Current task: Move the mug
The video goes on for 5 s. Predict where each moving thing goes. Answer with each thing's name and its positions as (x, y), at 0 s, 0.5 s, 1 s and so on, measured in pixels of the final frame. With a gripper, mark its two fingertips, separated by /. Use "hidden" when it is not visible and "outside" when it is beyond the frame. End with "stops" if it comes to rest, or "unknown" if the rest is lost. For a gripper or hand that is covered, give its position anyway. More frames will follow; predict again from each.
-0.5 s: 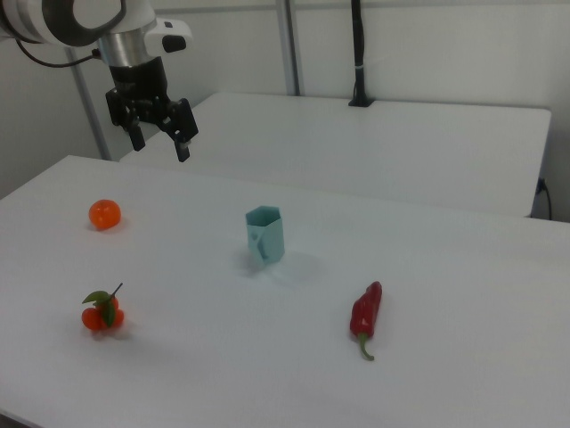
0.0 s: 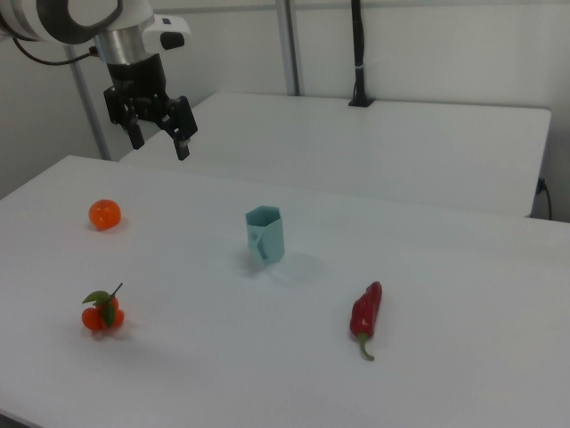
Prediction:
light blue hexagonal mug: (265, 235) (265, 235) (265, 235) (265, 235) (265, 235) (265, 235) (265, 234) (265, 234) (265, 233) (267, 224) (256, 218)
gripper: (184, 157)/(143, 148) (185, 162)/(144, 153) (195, 158)/(152, 151) (236, 177)/(194, 171) (259, 220)/(219, 213) (274, 245)/(239, 239) (274, 256)/(241, 250) (269, 254)/(239, 251) (263, 257)/(247, 255) (261, 256)/(252, 255) (256, 219)/(247, 218)

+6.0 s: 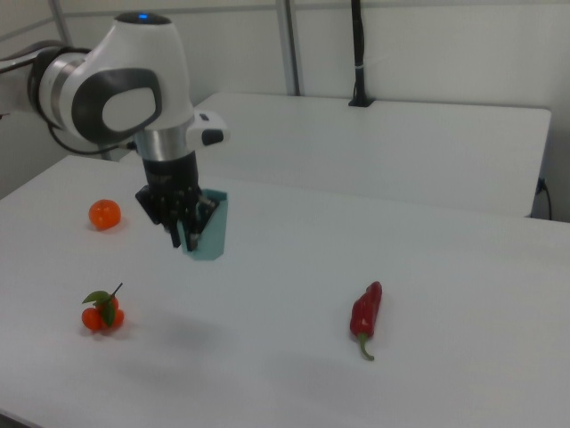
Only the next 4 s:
light blue hexagonal mug: (204, 225) (207, 260) (210, 295) (212, 304) (213, 307) stops
gripper: (193, 249)/(181, 247) (191, 289)/(180, 286) (199, 326)/(188, 324) (211, 332)/(200, 331) (212, 333)/(200, 331) (226, 337)/(183, 330) (207, 276)/(160, 267) (167, 198)/(129, 184) (177, 184)/(139, 172)

